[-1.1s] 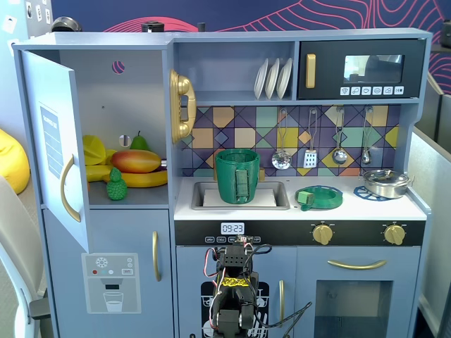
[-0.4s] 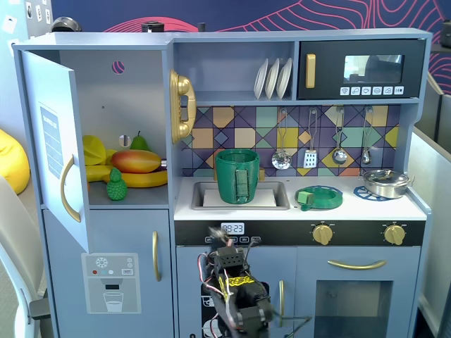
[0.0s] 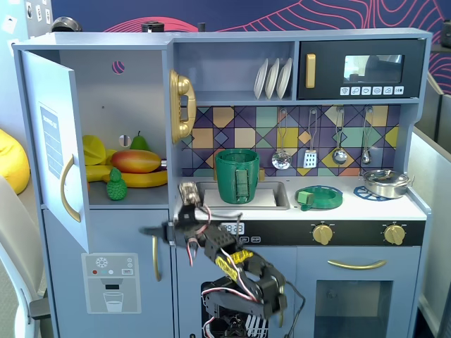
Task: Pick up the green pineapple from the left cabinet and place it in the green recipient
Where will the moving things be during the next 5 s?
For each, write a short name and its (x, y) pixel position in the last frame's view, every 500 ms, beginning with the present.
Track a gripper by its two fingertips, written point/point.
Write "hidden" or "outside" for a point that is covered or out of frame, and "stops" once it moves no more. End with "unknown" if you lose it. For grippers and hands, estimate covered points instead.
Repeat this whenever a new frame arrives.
green toy pineapple: (116, 185) (116, 185) (116, 185) (117, 185) (122, 183) (138, 179) (194, 158) hidden hidden hidden hidden
gripper: (159, 214)/(161, 235) (142, 182)/(147, 207) (129, 176)/(134, 200) (121, 171)/(126, 194) (120, 165)/(121, 171) (132, 164)/(135, 170) (195, 146)/(198, 152) (227, 124)/(229, 130) (241, 125)/(242, 131) (244, 125)/(246, 143) (242, 154)/(243, 172)

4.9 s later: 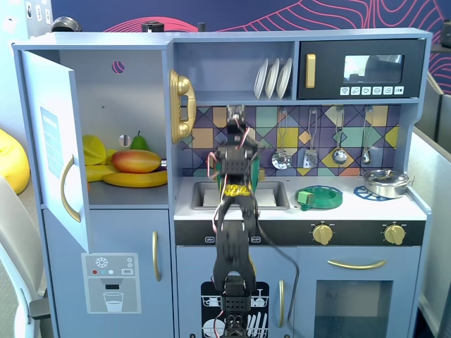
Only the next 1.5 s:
gripper: (242, 138)/(243, 156) (246, 232)/(245, 249) (241, 302)/(240, 308) (239, 304)/(239, 309)

